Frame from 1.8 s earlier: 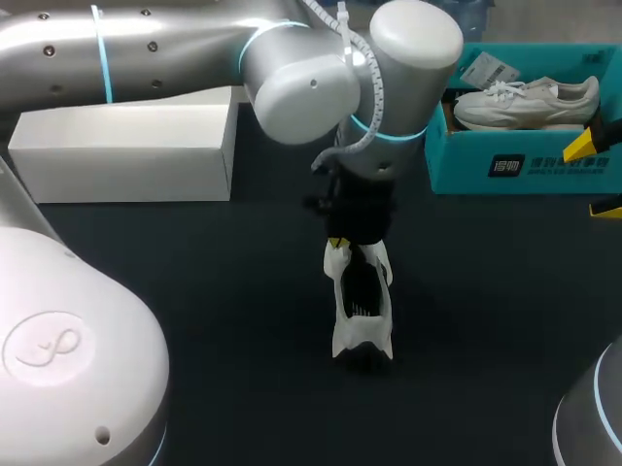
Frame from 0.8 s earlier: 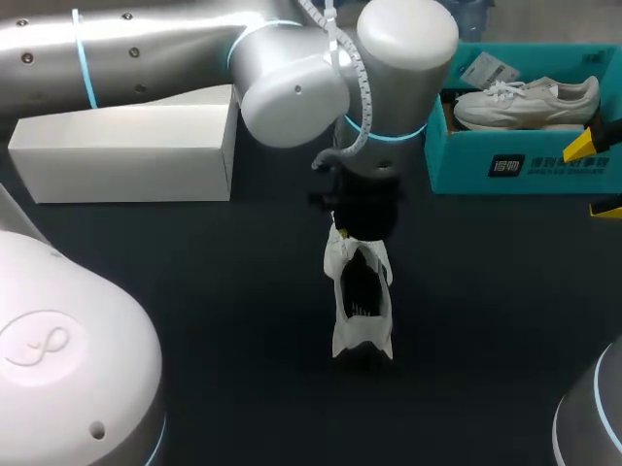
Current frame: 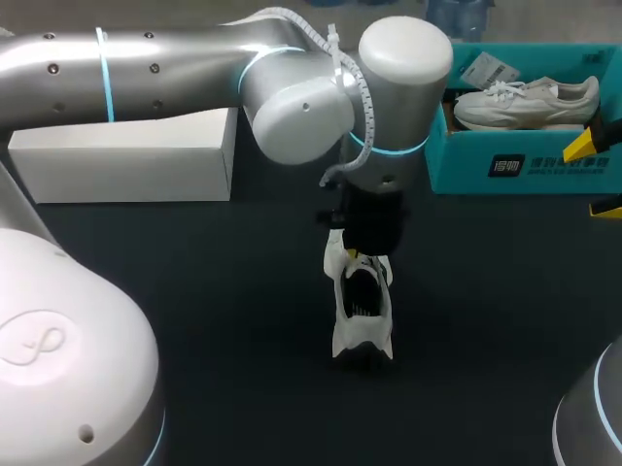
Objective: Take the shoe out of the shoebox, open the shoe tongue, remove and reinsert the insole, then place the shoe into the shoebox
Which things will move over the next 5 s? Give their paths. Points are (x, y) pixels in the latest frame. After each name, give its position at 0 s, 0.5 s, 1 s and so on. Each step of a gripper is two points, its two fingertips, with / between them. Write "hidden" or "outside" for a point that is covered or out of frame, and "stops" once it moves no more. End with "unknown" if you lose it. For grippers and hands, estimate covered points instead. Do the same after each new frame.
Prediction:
robot's left gripper: (355, 255)/(354, 255) (355, 269)/(354, 269) (361, 249)/(360, 250) (367, 243)/(366, 244) (362, 244)/(362, 244) (356, 259)/(356, 260) (353, 261)/(354, 261) (349, 300)/(349, 301) (359, 308)/(359, 341) (373, 310)/(369, 354) (372, 321)/(369, 362)

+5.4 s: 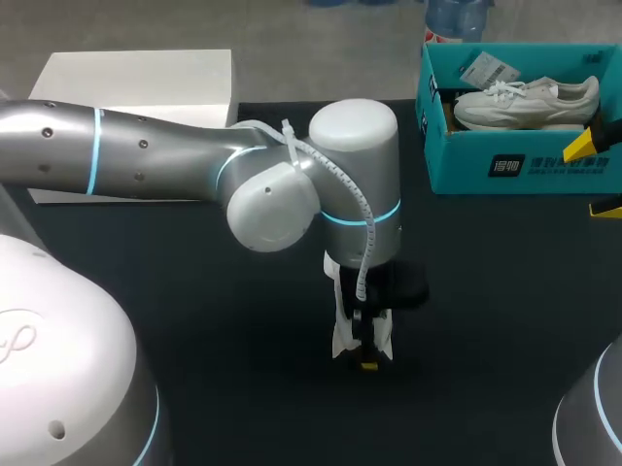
white sneaker with black N logo: (360, 291) (362, 290) (364, 276) (363, 244) (362, 203) (358, 194) (313, 161) (256, 120) (173, 88) (131, 76) (102, 69)
robot's left gripper: (373, 331)/(371, 367) (367, 347)/(367, 356) (371, 339)/(371, 347) (372, 294)/(372, 302) (366, 257)/(366, 266) (365, 259)/(365, 268) (321, 224)/(320, 232) (251, 178)/(250, 185) (160, 139)/(159, 145) (84, 114)/(82, 119) (57, 104)/(55, 109)

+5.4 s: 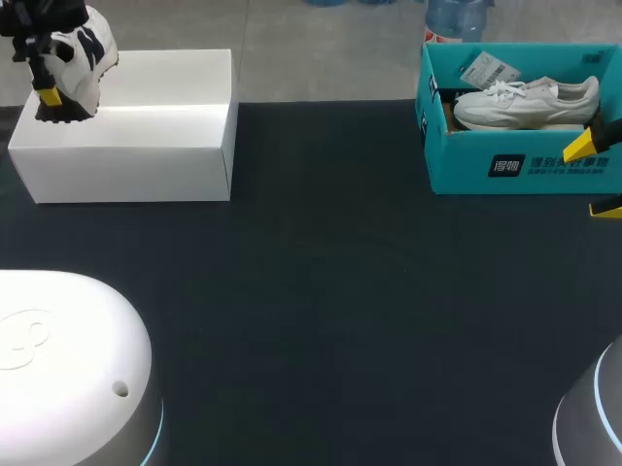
white sneaker with black N logo: (79, 64) (68, 57) (39, 42) (50, 46) (63, 48) (86, 52) (98, 64) (101, 80) (111, 97) (121, 113) (126, 129)
robot's left gripper: (57, 100)/(55, 104) (37, 94)/(34, 98) (12, 75)/(9, 79) (28, 82)/(25, 86) (35, 88)/(30, 92) (21, 72)/(13, 74) (18, 70)/(9, 71) (16, 72)/(7, 71) (28, 82)/(19, 81) (47, 112)/(38, 111) (56, 141)/(48, 140)

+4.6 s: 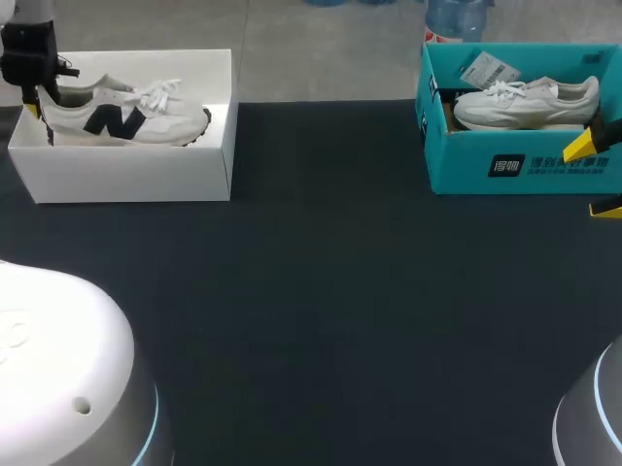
white sneaker with black N logo: (123, 116) (126, 133) (129, 149) (131, 158) stops
robot's left gripper: (49, 118)/(41, 117) (57, 147)/(49, 146) (63, 166)/(56, 165) (77, 148)/(39, 145) (68, 110)/(19, 112) (63, 80)/(11, 84) stops
robot's right gripper: (564, 161)/(588, 209) (564, 161)/(588, 209) (564, 161)/(588, 209) (564, 161)/(588, 209) (564, 161)/(588, 209) (564, 161)/(588, 209) (564, 161)/(588, 209) (603, 132)/outside (615, 108)/outside (610, 106)/outside (597, 65)/outside

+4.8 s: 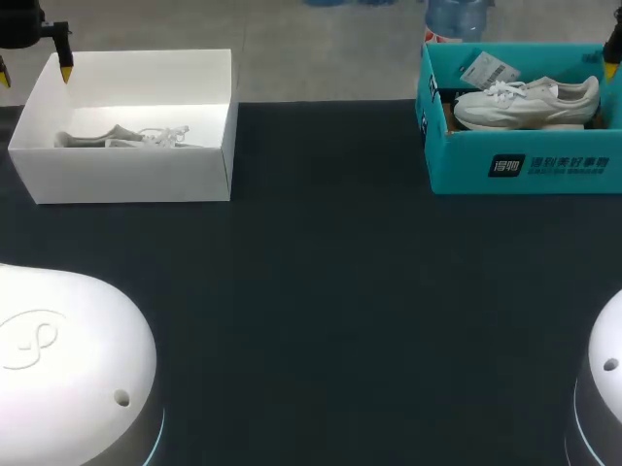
robot's right gripper: (609, 79)/outside (587, 56)/outside (584, 52)/outside (583, 50)/outside (575, 46)/outside (572, 67)/(619, 70) (573, 74)/(618, 78) (569, 81)/(614, 84) (573, 95)/(616, 98) (568, 110)/(608, 113) (586, 118)/(596, 118)

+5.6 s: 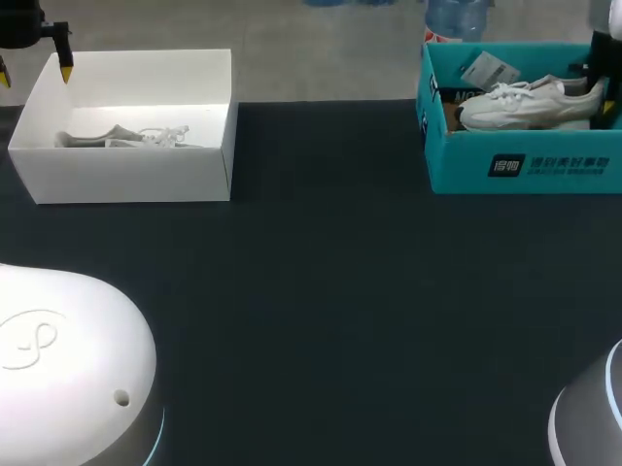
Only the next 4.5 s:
white sneaker with paper tag: (532, 108) (544, 79) (544, 44) (543, 42) (537, 49) (515, 66) (490, 86) (470, 107) (450, 128) (421, 151)
robot's right gripper: (594, 110)/(602, 111) (609, 79)/(618, 79) (616, 42)/outside (615, 37)/outside (611, 45)/(620, 45) (588, 62)/(598, 61) (563, 84)/(573, 83) (551, 97)/(561, 96) (540, 107)/(550, 106) (501, 142)/(512, 141)

